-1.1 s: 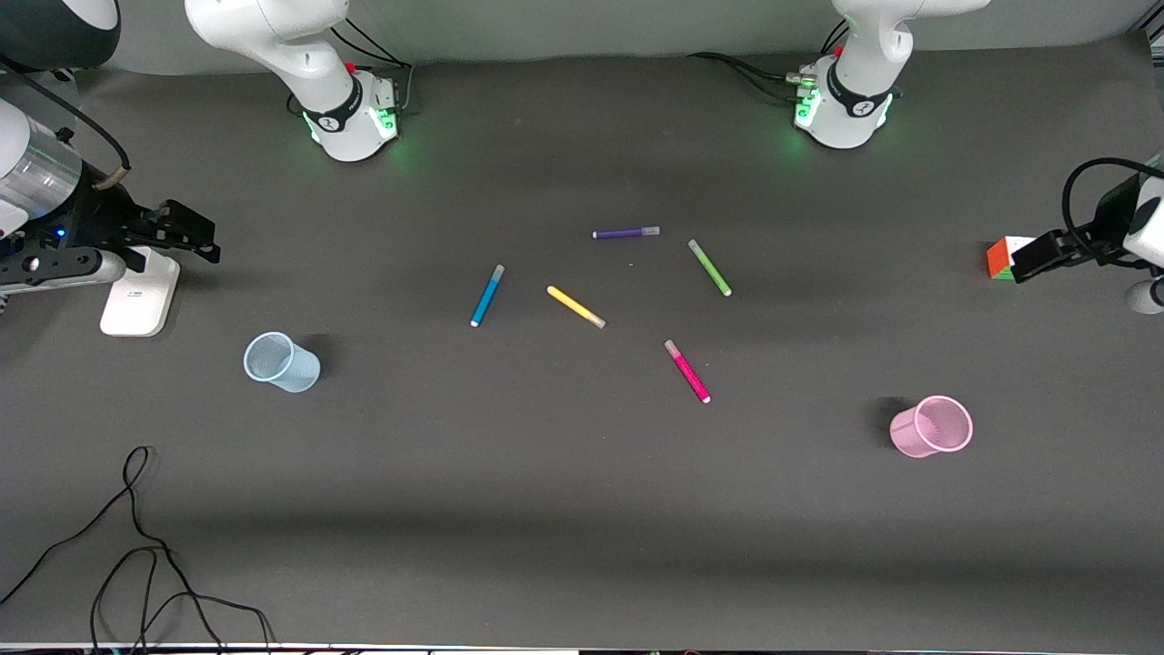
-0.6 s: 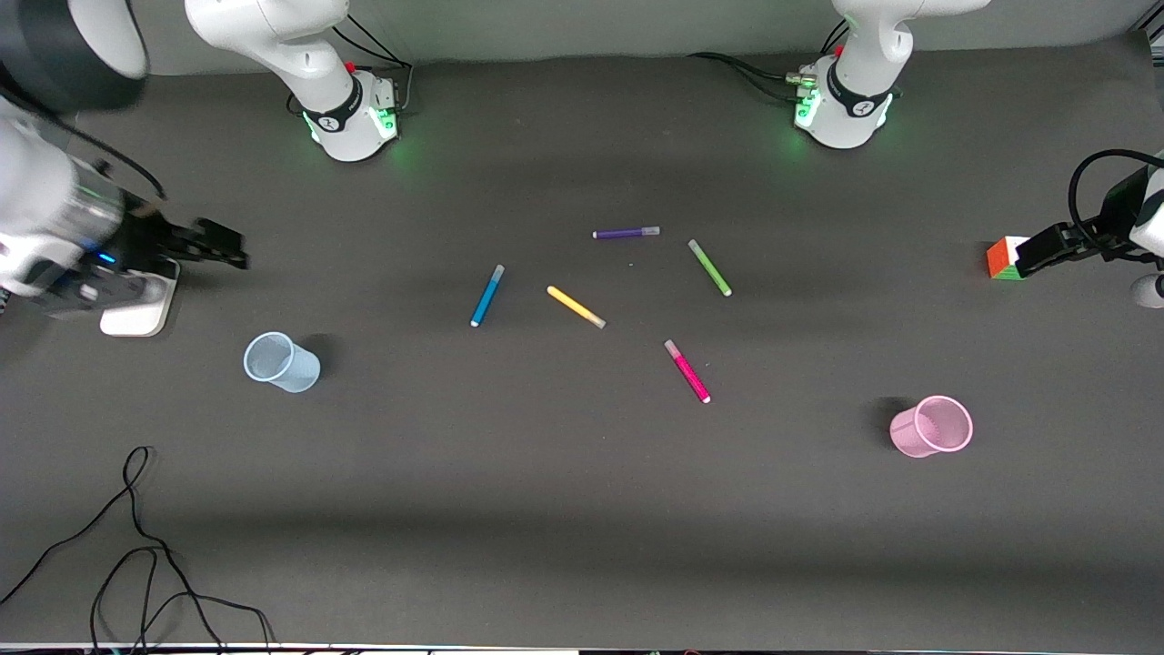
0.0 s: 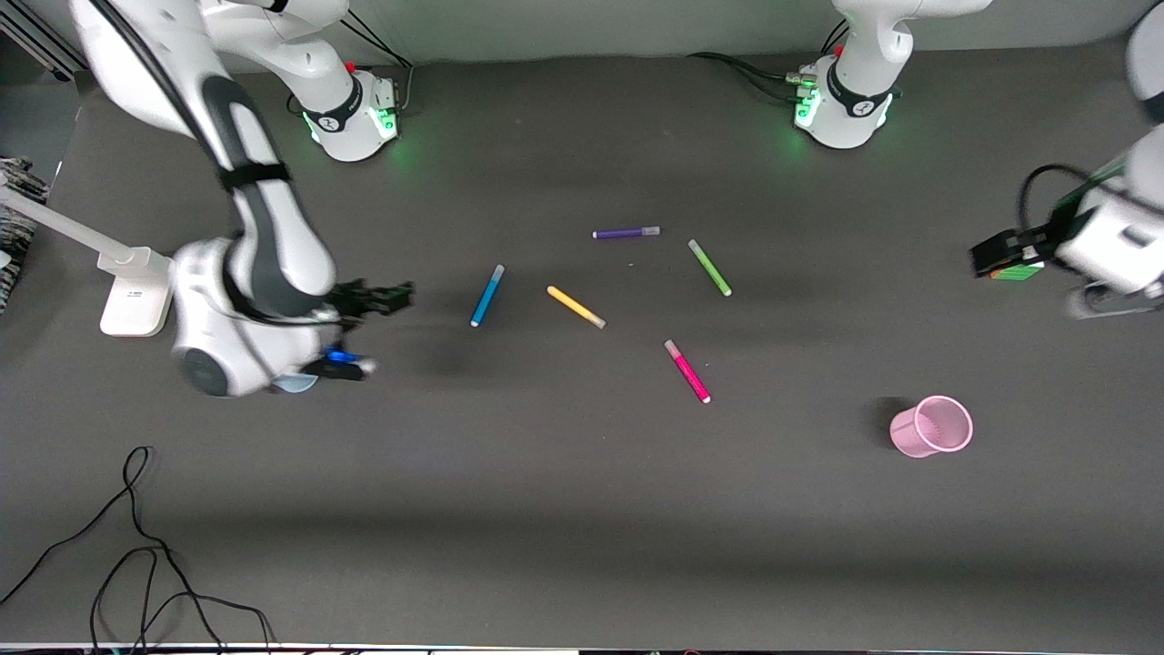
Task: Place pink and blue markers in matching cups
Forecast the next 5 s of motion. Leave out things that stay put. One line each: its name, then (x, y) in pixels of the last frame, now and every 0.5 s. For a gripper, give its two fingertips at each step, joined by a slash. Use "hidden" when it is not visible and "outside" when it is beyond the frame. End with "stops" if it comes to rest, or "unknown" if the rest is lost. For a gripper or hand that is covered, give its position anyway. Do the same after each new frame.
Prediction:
blue marker: (487, 295) (487, 295) (487, 295) (489, 297) (491, 298) (491, 298) (492, 299) (494, 301) (492, 304) (491, 305) (449, 313)
pink marker: (687, 371) (687, 371) (687, 371) (687, 371) (687, 371) hidden hidden hidden (832, 390) (898, 393) (947, 394)
robot's left gripper: (980, 271)/(1056, 260) (833, 327)/(895, 309) (730, 360)/(775, 330) (664, 373)/(698, 339) (668, 378)/(697, 348) (662, 370)/(686, 347) (669, 363)/(678, 354) (698, 367)/(706, 360) (838, 390)/(850, 384) (930, 393)/(941, 388) (929, 379)/(938, 373)
robot's right gripper: (363, 283)/(407, 286) (451, 296)/(490, 304) (462, 308)/(483, 314) (477, 311)/(485, 313) (443, 318)/(446, 318) (387, 303)/(404, 305) (471, 304)/(511, 314) (487, 309)/(523, 319) (465, 313)/(501, 325) (483, 317)/(493, 320) (452, 324)/(460, 326)

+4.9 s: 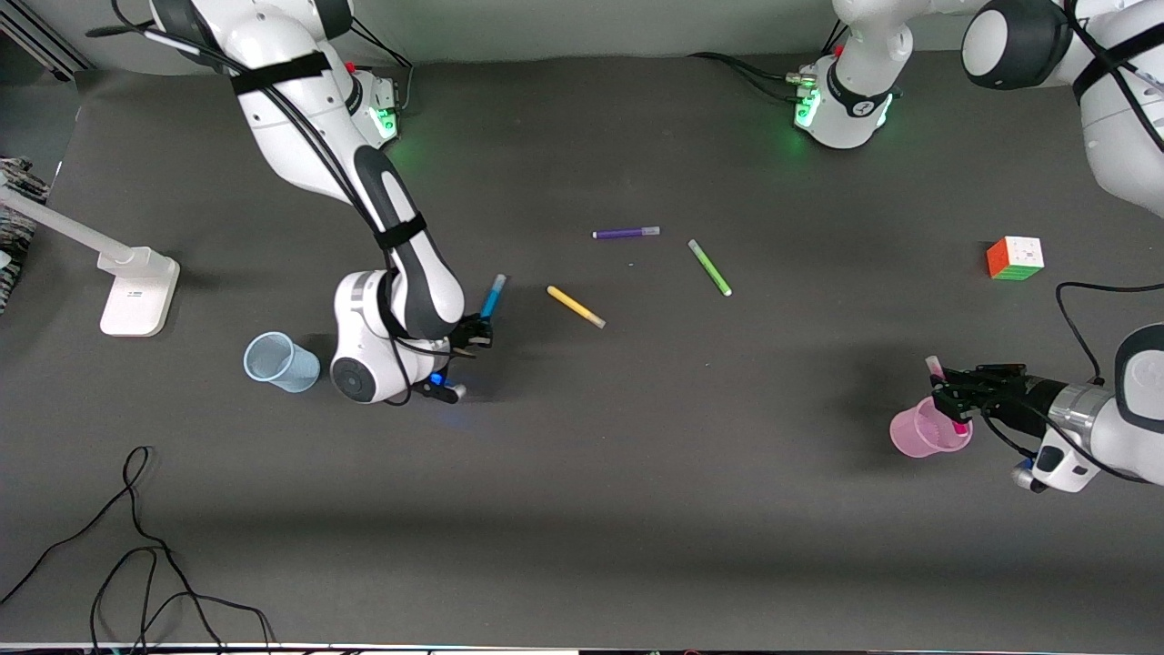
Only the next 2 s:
blue marker: (489, 306) (313, 338) (248, 375) (259, 366) (270, 367)
pink marker: (948, 395) (944, 393) (928, 407) (929, 423) (929, 427)
robot's left gripper: (930, 380)/(940, 375) (926, 378)/(934, 372) (922, 384)/(932, 377) (921, 401)/(958, 380) (941, 395)/(1003, 385)
robot's right gripper: (477, 319)/(485, 321) (305, 354)/(315, 354) (234, 397)/(245, 394) (250, 369)/(260, 366) (227, 368)/(272, 358)

